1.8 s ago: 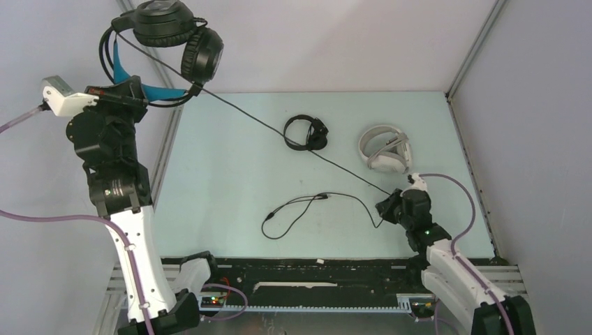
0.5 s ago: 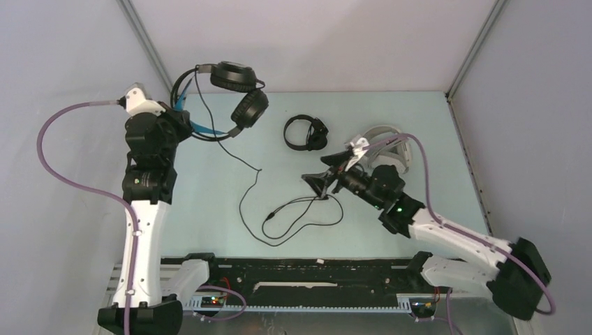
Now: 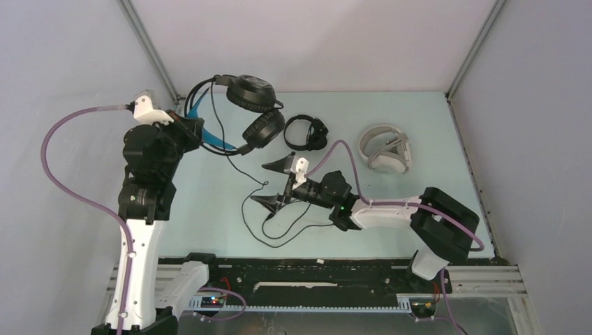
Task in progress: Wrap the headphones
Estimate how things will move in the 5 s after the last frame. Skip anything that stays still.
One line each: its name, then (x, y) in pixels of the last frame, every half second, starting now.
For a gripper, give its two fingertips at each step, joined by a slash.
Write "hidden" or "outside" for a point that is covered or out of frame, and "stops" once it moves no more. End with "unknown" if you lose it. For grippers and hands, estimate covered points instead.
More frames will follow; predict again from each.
black and blue wired headphones: (240, 113) (244, 119) (244, 119) (242, 118) (244, 118) (265, 156) (276, 193) (276, 193) (275, 191) (274, 185) (274, 174)
robot's left gripper: (202, 119)/(202, 119) (206, 121)/(206, 121) (205, 120)/(205, 120) (201, 119)/(201, 119) (204, 119)/(204, 119) (231, 140)/(231, 140) (252, 160)/(252, 160) (261, 157)/(261, 157) (255, 144)/(255, 144) (249, 143)/(249, 143) (239, 147)/(239, 147)
robot's right gripper: (251, 194)/(261, 166) (242, 196)/(246, 178) (253, 194)/(253, 193) (271, 192)/(271, 192) (283, 181)/(283, 181) (302, 150)/(303, 150) (306, 166)/(306, 166) (311, 187)/(311, 187) (304, 184)/(304, 183) (282, 177)/(281, 177) (267, 178)/(267, 178)

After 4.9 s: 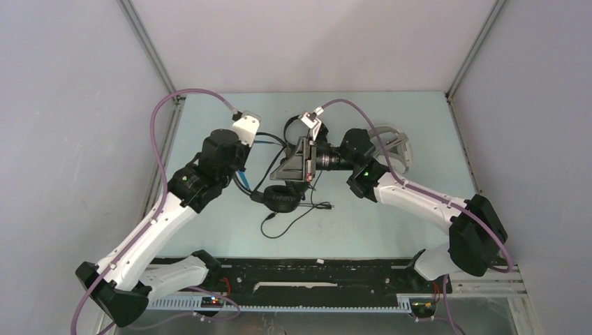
black and blue wired headphones: (274, 176) (275, 164) (276, 155) (276, 149) (278, 144) (279, 139) (275, 130) (274, 123) (269, 115) (265, 115) (260, 115)
robot's left gripper: (240, 146)/(240, 146) (233, 150)/(233, 150) (234, 146)/(234, 146) (234, 146)/(234, 146) (238, 146)/(238, 146) (244, 146)/(244, 146) (238, 138)/(238, 138) (240, 135)/(240, 135) (234, 131)/(234, 131) (224, 125)/(224, 125) (216, 123)/(216, 123)
robot's right gripper: (269, 177)/(269, 177) (256, 194)/(256, 193) (259, 191)/(260, 189) (257, 193)/(257, 193) (253, 189)/(253, 189) (255, 187)/(255, 187) (265, 196)/(266, 195) (275, 201)/(276, 198) (289, 192)/(291, 190) (298, 181)/(300, 179) (307, 175)/(308, 174)

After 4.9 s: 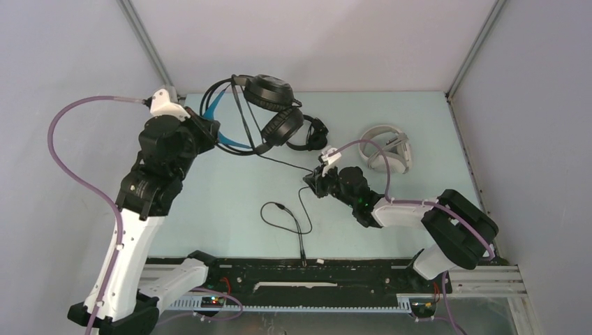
black and blue wired headphones: (258, 114) (268, 121) (271, 122) (275, 142) (278, 172) (284, 203) (285, 207) (279, 202) (277, 196) (281, 184) (285, 168)
robot's left gripper: (217, 122)/(217, 122) (229, 125)/(229, 125) (230, 121)/(230, 121) (239, 129)/(239, 129) (249, 151)/(249, 151) (261, 166)/(261, 166) (261, 170)/(261, 170) (255, 164)/(255, 164) (246, 161)/(246, 161) (245, 156)/(245, 156) (243, 154)/(243, 154)
robot's right gripper: (304, 177)/(306, 176) (304, 177)/(309, 174) (316, 172)/(318, 172) (331, 162)/(331, 162) (337, 163)/(337, 163) (330, 161)/(330, 161) (323, 171)/(323, 171) (309, 180)/(309, 180) (293, 185)/(293, 185) (275, 190)/(275, 189) (268, 187)/(268, 186)

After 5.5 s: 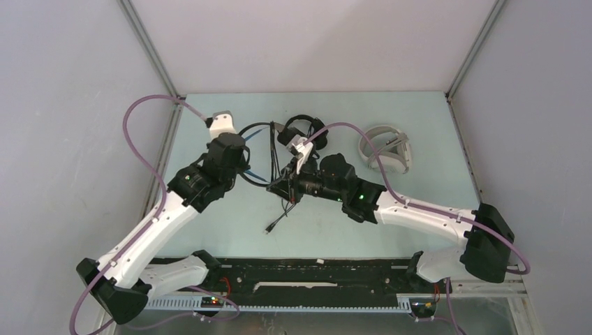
black and blue wired headphones: (279, 154) (275, 149) (271, 143) (268, 133) (266, 127) (266, 124) (266, 118) (264, 116) (259, 115) (261, 123) (270, 154)
robot's left gripper: (237, 153)/(237, 153) (234, 153)/(234, 153) (228, 149)/(228, 149) (224, 142)/(224, 142) (222, 139)/(222, 139) (221, 133)/(221, 133) (223, 129)/(223, 129) (225, 131)/(225, 131) (218, 128)/(218, 128) (211, 123)/(211, 123) (235, 142)/(235, 142)
robot's right gripper: (266, 188)/(267, 188) (265, 189)/(266, 188) (262, 188)/(263, 187) (261, 188)/(263, 186) (258, 189)/(262, 183) (257, 194)/(261, 183) (268, 180)/(271, 174) (269, 179)/(271, 174) (279, 168)/(279, 167) (292, 153)/(292, 153) (300, 151)/(300, 151)

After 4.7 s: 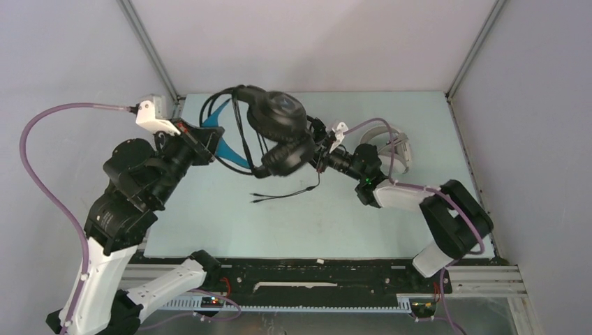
black and blue wired headphones: (265, 130) (276, 176) (281, 195) (281, 195) (282, 195) (281, 190) (278, 182) (278, 167) (279, 152) (275, 141) (268, 132)
robot's left gripper: (222, 127)/(222, 127) (242, 152)/(242, 152) (254, 161)/(254, 161) (256, 157)/(256, 157) (256, 153)/(256, 153) (252, 150)/(252, 150) (243, 149)/(243, 149) (239, 149)/(239, 149) (237, 147)/(237, 147) (232, 142)/(232, 142) (225, 137)/(225, 137)
robot's right gripper: (297, 149)/(297, 149) (307, 153)/(307, 153) (307, 183)/(307, 183) (307, 183)/(307, 183) (305, 181)/(305, 181) (297, 178)/(297, 178) (280, 169)/(280, 169) (264, 171)/(264, 171) (255, 174)/(256, 173) stops

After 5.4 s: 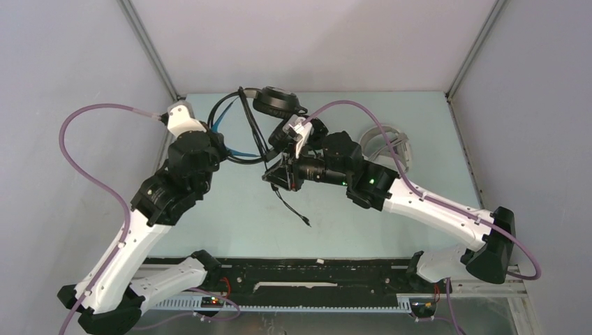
black and blue wired headphones: (263, 124) (263, 121) (264, 120) (265, 108) (269, 107) (272, 107) (281, 123) (277, 127) (267, 122) (282, 158) (284, 203)
robot's left gripper: (220, 134)/(220, 134) (223, 134)/(223, 134) (222, 133)/(222, 133) (222, 121)/(222, 121) (228, 120)/(228, 120) (230, 120)/(230, 120) (240, 124)/(240, 124) (234, 124)/(234, 124) (216, 119)/(216, 119) (241, 135)/(241, 135) (259, 167)/(259, 167)
robot's right gripper: (263, 176)/(265, 173) (270, 170)/(273, 167) (280, 187)/(285, 177) (269, 199)/(275, 179) (259, 203)/(264, 187) (258, 202)/(261, 191) (271, 192)/(271, 192) (287, 180)/(287, 180) (288, 178)/(288, 178) (301, 167)/(301, 167) (306, 183)/(306, 183)

